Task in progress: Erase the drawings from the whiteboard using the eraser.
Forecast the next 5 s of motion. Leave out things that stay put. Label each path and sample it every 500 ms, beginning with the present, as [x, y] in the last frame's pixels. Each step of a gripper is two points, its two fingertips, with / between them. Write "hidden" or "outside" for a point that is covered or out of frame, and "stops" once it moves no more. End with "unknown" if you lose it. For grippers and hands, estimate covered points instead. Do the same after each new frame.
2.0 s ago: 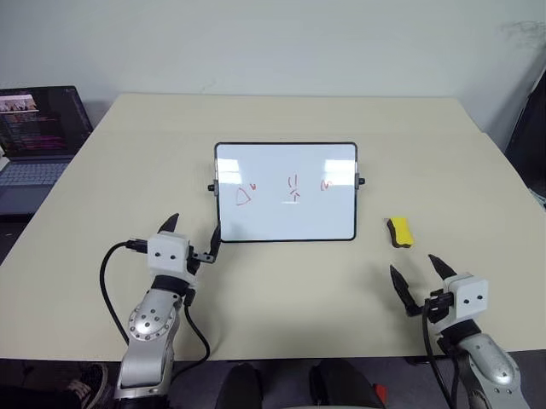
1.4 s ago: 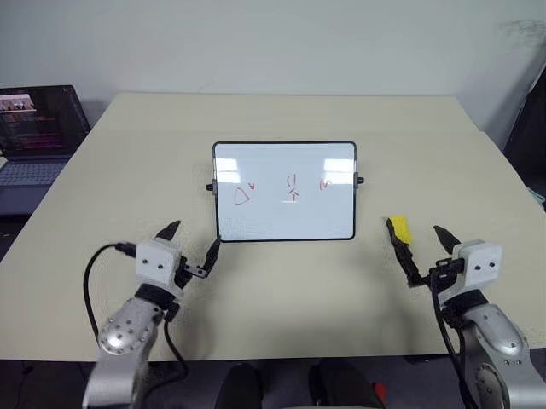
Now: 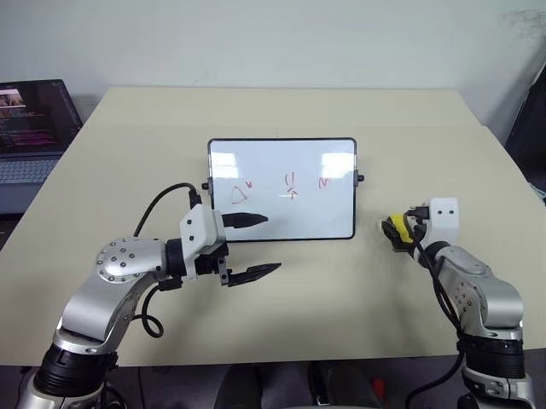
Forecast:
yellow and black eraser: [399, 231] [399, 228] [386, 217] [281, 184] [261, 177] [255, 179] [256, 190] [259, 195] [258, 196] [257, 197] [256, 190]
left gripper: [269, 219]/[282, 263] [268, 220]/[281, 264] [226, 217]/[252, 248] [184, 211]/[214, 237] [185, 209]/[216, 235] [189, 205]/[218, 232] [193, 206]/[221, 233] [198, 208]/[224, 236] [201, 210]/[227, 239] [203, 213]/[229, 242] [201, 216]/[228, 243]
right gripper: [381, 222]/[415, 216] [387, 218]/[407, 215] [370, 212]/[392, 209] [264, 188]/[282, 175] [248, 181]/[262, 167] [245, 184]/[255, 169] [247, 196]/[252, 180] [251, 201]/[255, 185] [249, 202]/[254, 186] [247, 203]/[252, 186] [247, 196]/[253, 180]

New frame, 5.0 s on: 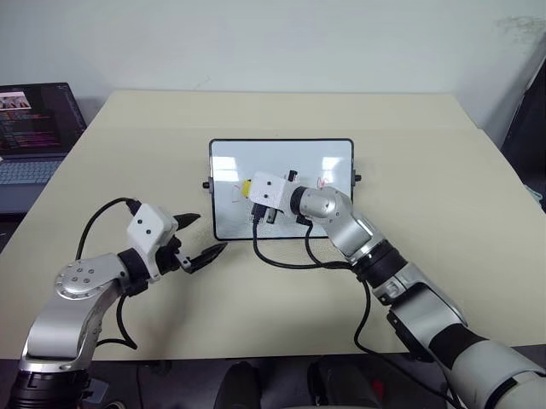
yellow and black eraser: [256, 190] [248, 186] [243, 187] [240, 198] [241, 205] [243, 182] [251, 204] [271, 215] [300, 217] [291, 182] [294, 200]
left gripper: [201, 216]/[228, 243] [176, 210]/[207, 232] [176, 213]/[206, 236] [180, 214]/[210, 237] [183, 212]/[212, 237] [186, 210]/[214, 236] [196, 209]/[223, 236] [215, 208]/[238, 239] [226, 202]/[246, 234] stops
right gripper: [247, 196]/[253, 180] [239, 191]/[244, 175] [234, 192]/[239, 176] [231, 204]/[235, 187] [232, 213]/[235, 196] [234, 188]/[237, 171] [242, 212]/[244, 195] [258, 221]/[270, 204] [285, 221]/[300, 205] [280, 185]/[289, 170] [283, 204]/[291, 188]

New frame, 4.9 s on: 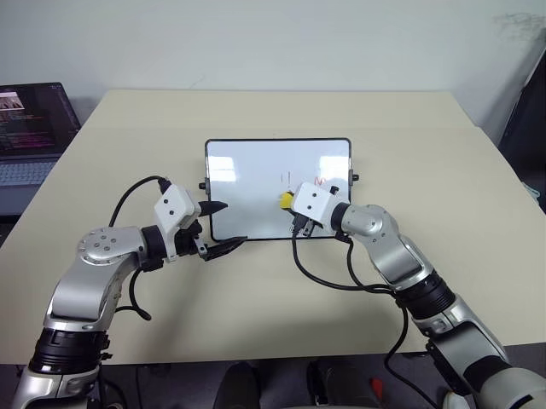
yellow and black eraser: [293, 204] [297, 184] [297, 185] [296, 182] [298, 180] [300, 177] [298, 198] [296, 189] [295, 186] [290, 185] [296, 184]
right gripper: [282, 208]/[290, 192] [287, 188]/[294, 172] [287, 189]/[294, 173] [286, 186]/[294, 170] [288, 184]/[295, 167] [290, 181]/[297, 164] [289, 204]/[294, 187] [286, 195]/[291, 178] [286, 192]/[291, 175] [281, 190]/[287, 173] [287, 190]/[292, 173]

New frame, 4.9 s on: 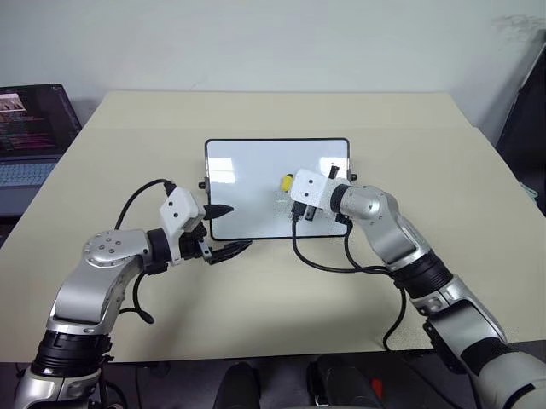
yellow and black eraser: [295, 185] [299, 182] [301, 199] [322, 197] [336, 181] [334, 178] [326, 187] [324, 190] [328, 177] [326, 177] [321, 191]
left gripper: [235, 209]/[253, 241] [235, 209]/[254, 241] [236, 209]/[255, 242] [243, 211]/[260, 245] [250, 211]/[266, 245] [253, 210]/[268, 245] stops
right gripper: [286, 191]/[291, 174] [289, 188]/[295, 172] [292, 206]/[296, 189] [310, 201]/[321, 187] [323, 182]/[338, 169] [322, 180]/[334, 165] [315, 189]/[326, 175] [313, 194]/[323, 178] [317, 180]/[328, 164] [316, 179]/[326, 164] [311, 194]/[320, 178]

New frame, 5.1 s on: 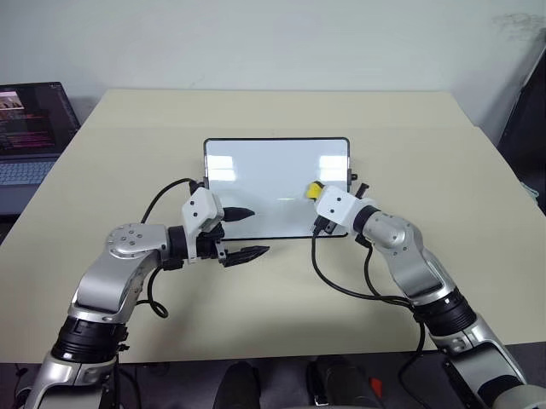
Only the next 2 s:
yellow and black eraser: [320, 194] [379, 218] [398, 228] stops
left gripper: [255, 213]/[270, 247] [292, 212]/[300, 252] [320, 218]/[322, 262] [317, 224]/[319, 267] [271, 210]/[291, 243]
right gripper: [310, 198]/[318, 181] [365, 215]/[383, 208] [383, 221]/[405, 216] [380, 214]/[414, 212] [348, 238]/[401, 233]

